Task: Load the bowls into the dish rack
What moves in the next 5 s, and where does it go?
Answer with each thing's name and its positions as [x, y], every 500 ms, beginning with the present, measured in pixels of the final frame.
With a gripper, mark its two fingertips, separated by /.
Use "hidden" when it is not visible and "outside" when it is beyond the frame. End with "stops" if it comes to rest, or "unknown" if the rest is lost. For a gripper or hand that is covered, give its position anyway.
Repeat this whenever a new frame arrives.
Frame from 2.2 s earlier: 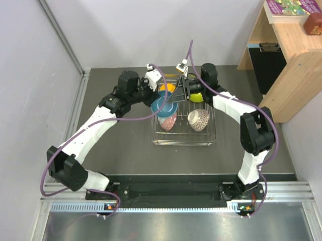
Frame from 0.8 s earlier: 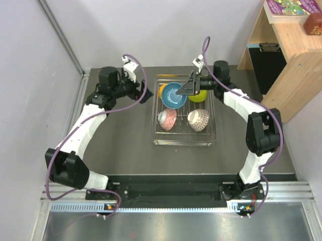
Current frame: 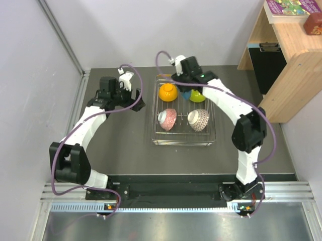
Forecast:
blue bowl: [186, 90] [188, 97] [185, 98] [182, 101] [181, 102] [182, 102] [184, 99] [186, 98] [185, 98] [183, 99] [182, 100]
robot's left gripper: [131, 99]/[145, 104] [123, 103]/[137, 107] [123, 103]/[137, 107] [123, 103]/[137, 107] stops
robot's right gripper: [181, 89]/[187, 85] [186, 96]/[191, 91] [187, 94]/[190, 90] [181, 97]/[183, 93] [179, 97]/[181, 94] [180, 95]/[181, 92] [185, 91]/[187, 88] [187, 88]/[188, 85] [185, 99]/[189, 84] [178, 97]/[184, 83] [174, 100]/[181, 85]

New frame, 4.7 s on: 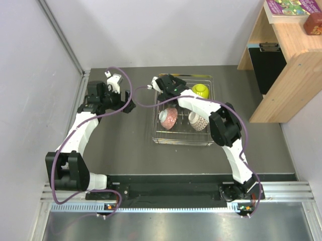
blue bowl: [183, 99] [182, 100] [182, 100] [182, 100] [182, 100] [181, 102] [180, 105] [180, 106] [180, 106] [177, 106] [173, 107]
orange bowl: hidden hidden [169, 91] [169, 91] [169, 91] [169, 91] [169, 91] [169, 91] [169, 91] [166, 92] [161, 94]
lime green bowl: [199, 93] [199, 93] [199, 93] [199, 93] [199, 93] [199, 93] [199, 93] [199, 93] [199, 93] [197, 93] [191, 93]
robot's right gripper: [176, 98]/[183, 84] [173, 101]/[180, 86] [171, 103]/[178, 89] [169, 102]/[177, 87] [181, 90]/[192, 77] [180, 93]/[191, 81] [179, 97]/[190, 84] [183, 98]/[194, 85] [218, 88]/[235, 80] [218, 101]/[234, 93] [211, 98]/[226, 90]

